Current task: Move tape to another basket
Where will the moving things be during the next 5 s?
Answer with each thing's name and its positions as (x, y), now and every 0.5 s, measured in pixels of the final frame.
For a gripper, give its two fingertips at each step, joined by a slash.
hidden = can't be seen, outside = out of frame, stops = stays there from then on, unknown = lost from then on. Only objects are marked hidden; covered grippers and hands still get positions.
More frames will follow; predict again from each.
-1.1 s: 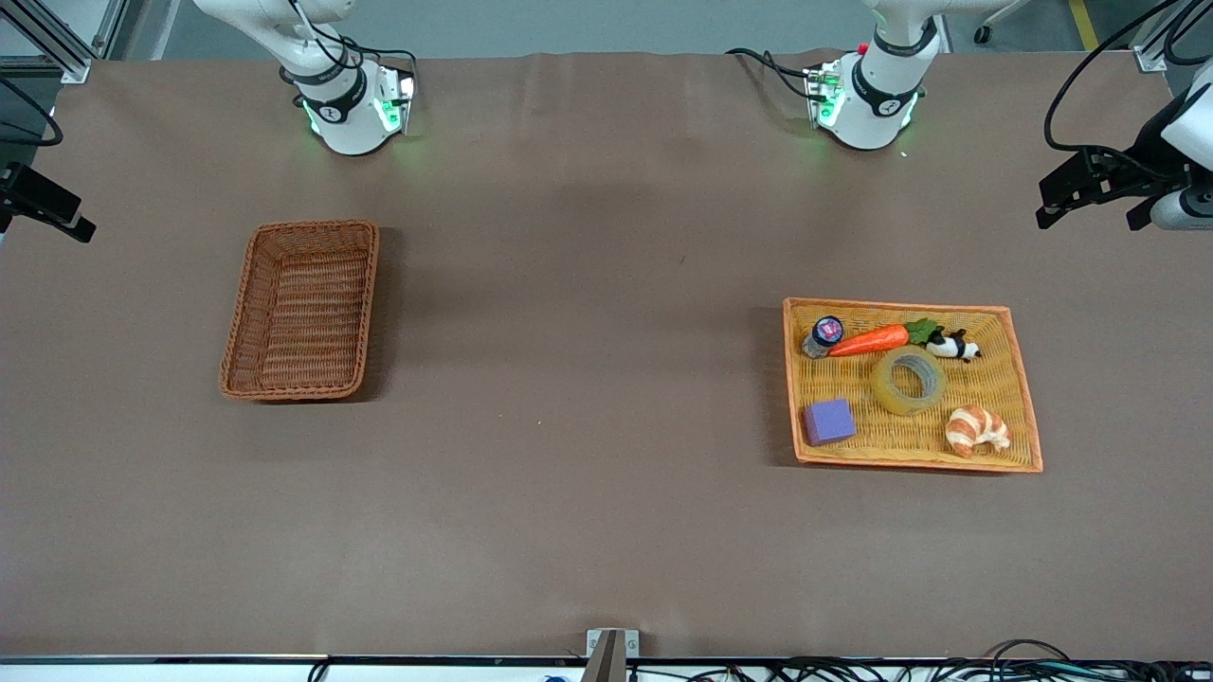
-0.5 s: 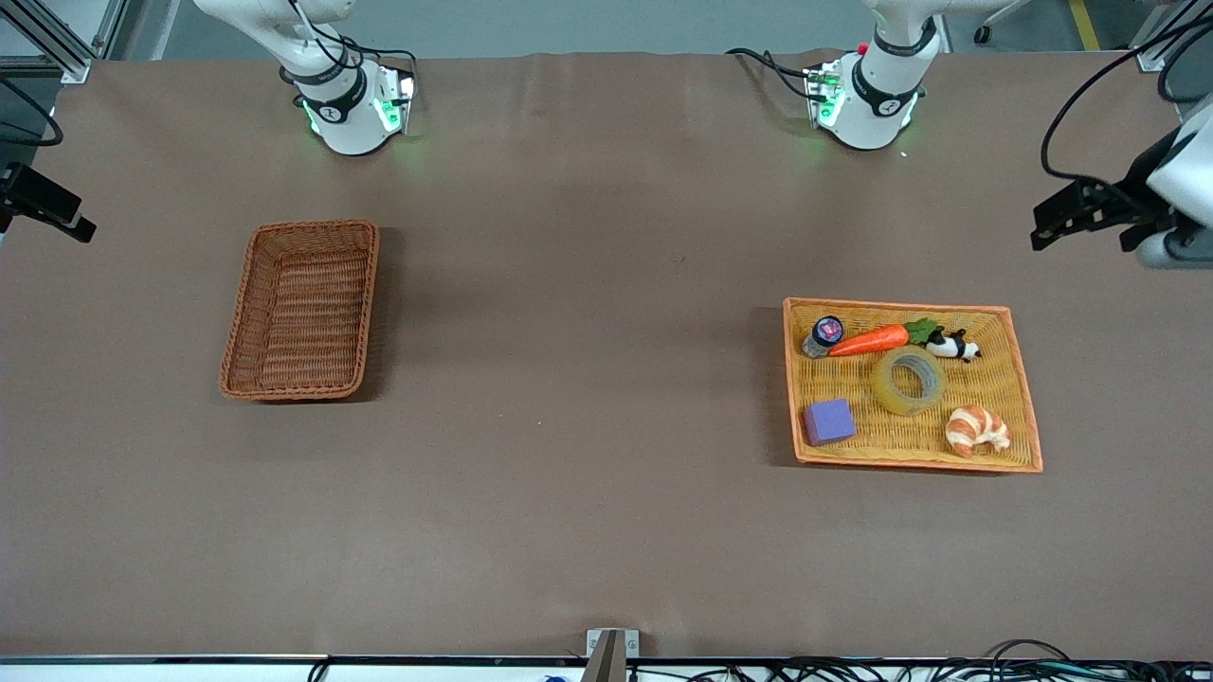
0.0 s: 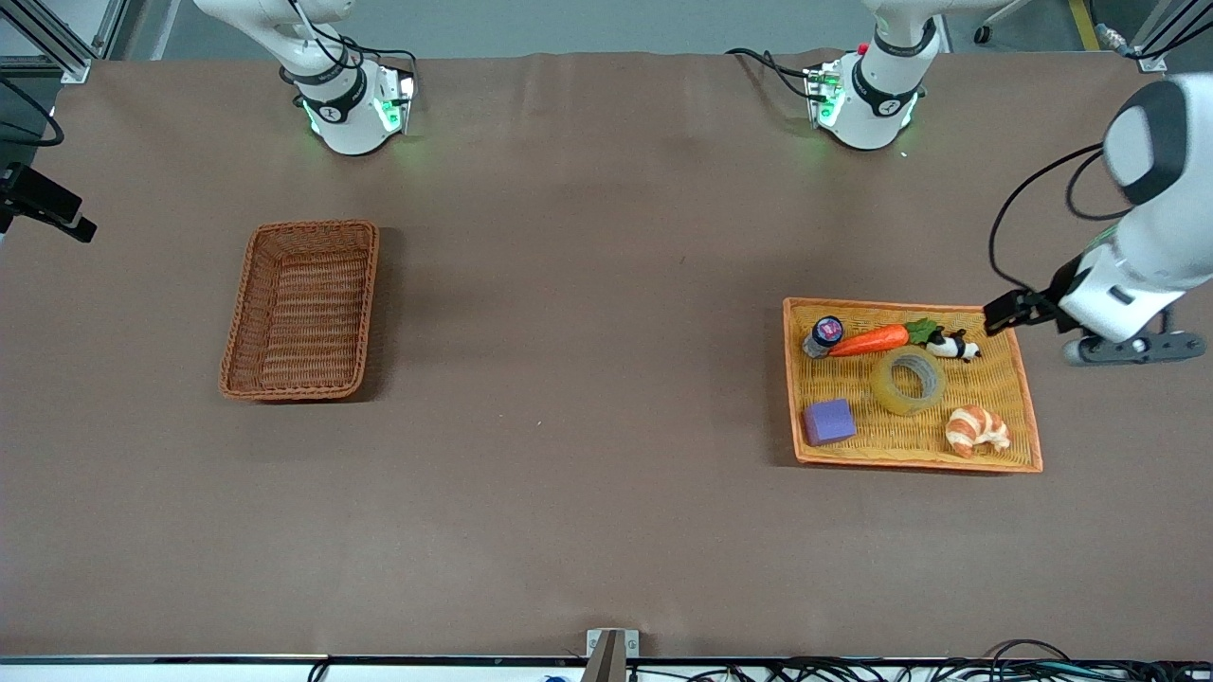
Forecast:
yellowish tape roll: (908, 381) (908, 381) (908, 381) (864, 379) (818, 377) (671, 366) (578, 354) (557, 349) stops
robot's left gripper: (989, 333)/(1055, 329) (932, 378)/(981, 375) (916, 381)/(952, 379) (940, 392)/(952, 391) (869, 377)/(882, 374) (681, 357)/(693, 353) (591, 349)/(602, 346) (571, 348)/(591, 343) (648, 386)/(702, 363) (876, 364)/(944, 336) (1042, 308)/(1125, 300)
robot's right gripper: (10, 225)/(89, 234) (11, 225)/(90, 235) (10, 225)/(89, 235) (10, 225)/(89, 235) (10, 225)/(89, 235) (11, 225)/(89, 235) (11, 226)/(90, 235) (11, 226)/(90, 235) (53, 232)/(130, 236) (269, 284)/(340, 273) (473, 331)/(531, 321)

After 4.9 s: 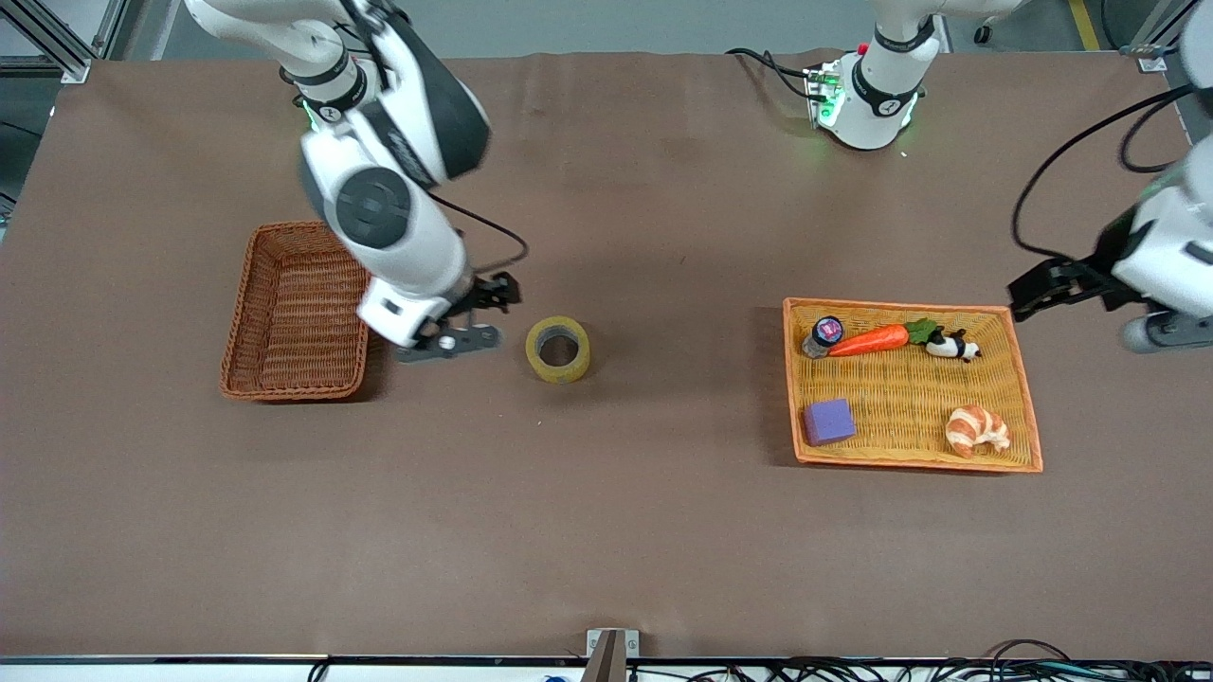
yellowish tape roll: (557, 349) (557, 349) (557, 349) (552, 349) (538, 349) (511, 346) (433, 331) (355, 317) (293, 305) (300, 307) (307, 308)
robot's left gripper: (1020, 314)/(1103, 304) (1043, 312)/(1125, 305) (1037, 319)/(1118, 312) (1039, 320)/(1121, 314) (1048, 320)/(1130, 313) (1056, 321)/(1137, 312) (1057, 321)/(1138, 312) (1023, 314)/(1103, 309) (1025, 282)/(1105, 278) (1027, 274)/(1108, 270) (1029, 272)/(1109, 267)
robot's right gripper: (442, 319)/(502, 308) (509, 350)/(560, 341) (508, 359)/(556, 348) (516, 357)/(551, 349) (530, 353)/(541, 352) (453, 340)/(467, 342) (233, 325)/(248, 323) (225, 320)/(238, 317) (261, 313)/(272, 310) (274, 313)/(285, 310) (260, 317)/(300, 307)

